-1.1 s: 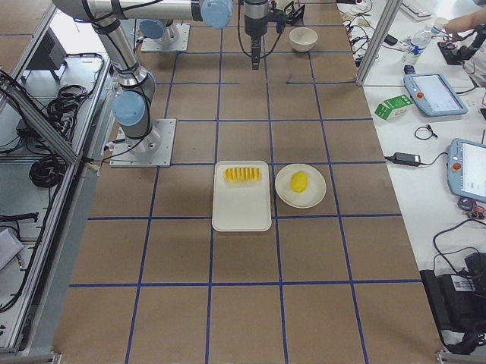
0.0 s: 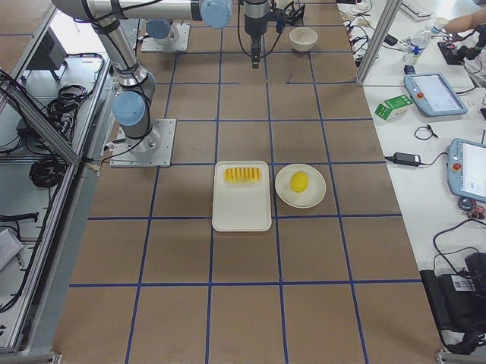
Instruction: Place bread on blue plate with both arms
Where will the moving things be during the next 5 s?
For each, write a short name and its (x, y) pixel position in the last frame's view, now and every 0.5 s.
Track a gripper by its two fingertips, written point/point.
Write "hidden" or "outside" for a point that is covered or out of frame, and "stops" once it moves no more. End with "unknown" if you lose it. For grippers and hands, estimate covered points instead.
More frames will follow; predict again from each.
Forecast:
yellow ridged bread: (242, 174) (242, 174) (242, 174) (242, 174) (242, 174) (242, 174) (242, 174) (243, 172) (243, 171) (248, 157) (259, 124)
blue plate: hidden hidden hidden (256, 2) (256, 2) (256, 2) (254, 2) (250, 3) (246, 3) (244, 4) hidden
robot gripper: (255, 69)/(255, 66) (255, 95)/(256, 92) (256, 121)/(256, 118) (255, 146)/(255, 142) (249, 165)/(249, 160) (246, 177)/(246, 171) (246, 180)/(246, 173) (246, 177)/(246, 171) (247, 174)/(247, 168) (251, 159)/(251, 154) (261, 127)/(261, 121)

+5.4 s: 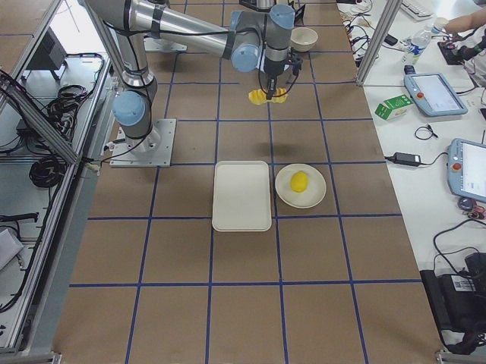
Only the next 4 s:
yellow ridged bread: (268, 96) (270, 79) (272, 72) (274, 69) (274, 68) (269, 75) stops
robot gripper: (270, 99)/(270, 94) (271, 82)/(271, 78) (273, 74)/(273, 70) (275, 72)/(275, 68) (276, 71)/(276, 67) (271, 77)/(271, 73) (270, 77)/(270, 72) (271, 72)/(271, 68) (273, 64)/(273, 60)

